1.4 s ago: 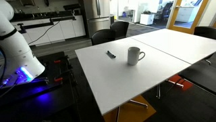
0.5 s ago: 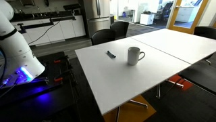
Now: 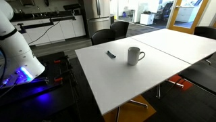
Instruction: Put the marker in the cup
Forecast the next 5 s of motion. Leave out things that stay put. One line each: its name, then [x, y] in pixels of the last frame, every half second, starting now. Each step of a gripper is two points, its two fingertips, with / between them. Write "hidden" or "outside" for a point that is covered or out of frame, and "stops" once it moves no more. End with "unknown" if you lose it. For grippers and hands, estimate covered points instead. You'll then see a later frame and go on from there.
gripper: outside [93, 3]/outside [94, 5]/[95, 1] [94, 10]/[96, 4] [95, 20]/[99, 15] [97, 30]/[103, 24] [100, 36]/[106, 31] [105, 40]/[111, 35] [106, 46]/[112, 42] [108, 52]/[114, 48] [108, 54]/[113, 50]

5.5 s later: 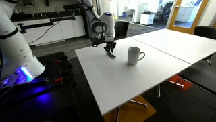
teal and black marker: [111, 54] [112, 55] [113, 55] [115, 49] [117, 43] [119, 40] [124, 37] [128, 36] [130, 35] [132, 36] [136, 38]
gripper: [110, 54]/[112, 52] [111, 54]/[112, 53] [112, 54]/[113, 53] [112, 48]/[113, 47] [115, 43]/[116, 42] [117, 41]/[119, 40] [122, 38]/[124, 37] [125, 37]/[128, 37] [127, 37]/[130, 36] [129, 38]/[131, 38] [133, 40]/[135, 39]

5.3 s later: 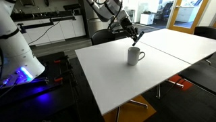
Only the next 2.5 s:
teal and black marker: [138, 39] [138, 42] [137, 46] [135, 50] [133, 56] [133, 56]
gripper: [135, 41]/[137, 40] [138, 45]/[139, 44] [135, 48]/[137, 48] [131, 49]/[136, 48] [127, 44]/[136, 41] [124, 37]/[135, 33]

